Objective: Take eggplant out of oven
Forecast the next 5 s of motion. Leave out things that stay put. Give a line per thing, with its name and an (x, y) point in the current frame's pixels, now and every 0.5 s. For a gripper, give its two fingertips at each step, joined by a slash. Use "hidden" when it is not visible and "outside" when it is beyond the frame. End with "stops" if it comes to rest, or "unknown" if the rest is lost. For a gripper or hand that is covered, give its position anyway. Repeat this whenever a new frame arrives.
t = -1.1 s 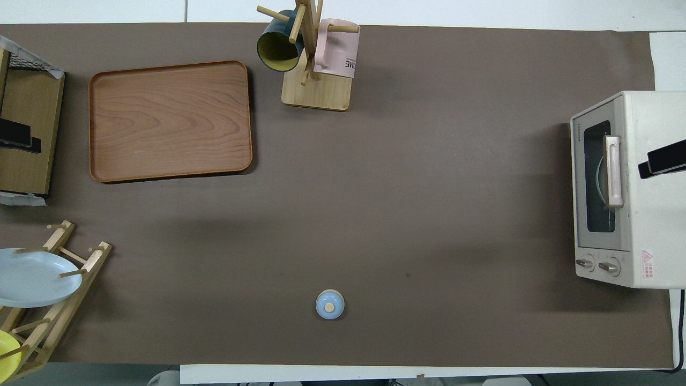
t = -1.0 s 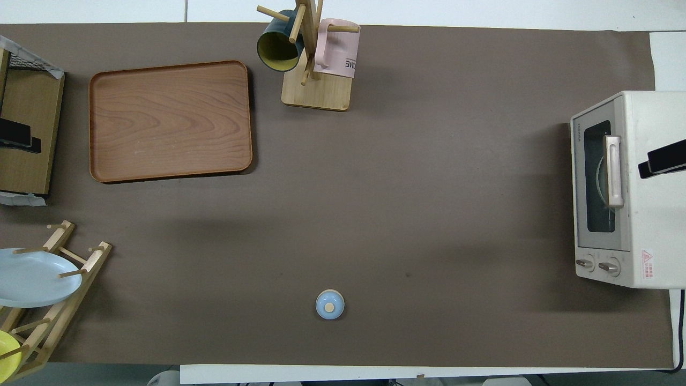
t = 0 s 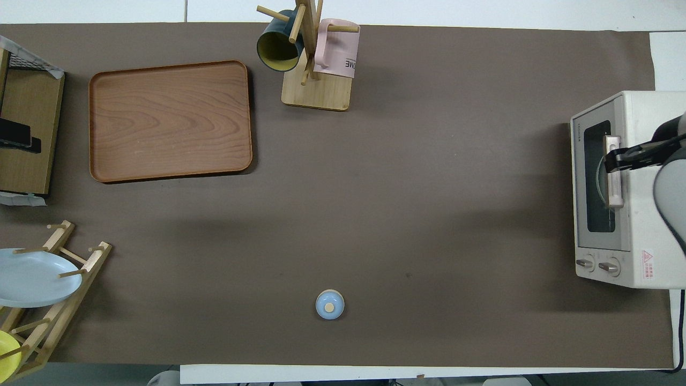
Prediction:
toaster oven door: (598, 175) (595, 175) (568, 177) (541, 182) stops
pale green plate: hidden hidden hidden (601, 181) (601, 181) hidden hidden hidden hidden (351, 188) (336, 194)
dark purple eggplant: hidden hidden hidden (620, 186) (620, 186) hidden hidden hidden hidden (369, 192) (347, 200)
robot's left gripper: (31, 146)/outside (31, 146)/outside (31, 146)/outside (31, 146)/outside (31, 146)/outside (31, 146)/outside (31, 146)/outside (32, 147)/outside (32, 147)/outside (32, 148)/outside (54, 163)/outside
robot's right gripper: (633, 164)/(610, 167) (618, 175)/(617, 175) (547, 166)/(547, 166) (500, 166)/(500, 167) (511, 162)/(491, 165) (567, 178)/(544, 179) (567, 181)/(552, 183) (534, 172)/(533, 173) (400, 172)/(399, 172) (304, 186)/(301, 185) (311, 166)/(290, 162)

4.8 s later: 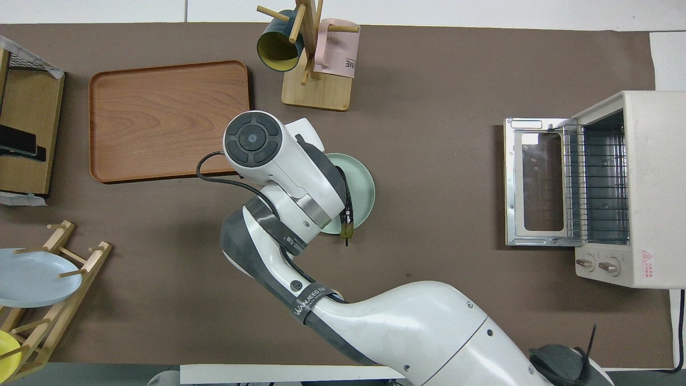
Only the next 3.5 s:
toaster oven door: (541, 182) (541, 182) (541, 182) (542, 182) (545, 181) (570, 178) (598, 175) (598, 175)
dark purple eggplant: (345, 200) (349, 199) (349, 199) (331, 191) (279, 168) (215, 148) (159, 139) (145, 138)
robot's left gripper: (36, 154)/outside (196, 172)/(152, 182) (337, 182)/(301, 194) (351, 176)/(322, 187) (325, 176)/(309, 182) (198, 129)/(179, 131) (168, 123)/(143, 119) (129, 106)/(77, 105)
robot's right gripper: (293, 178)/(273, 173) (442, 141)/(421, 139) (497, 172)/(494, 172) (495, 180)/(492, 180) (504, 181)/(503, 181) (583, 173)/(582, 173) (654, 171)/(622, 176) outside/(670, 185)

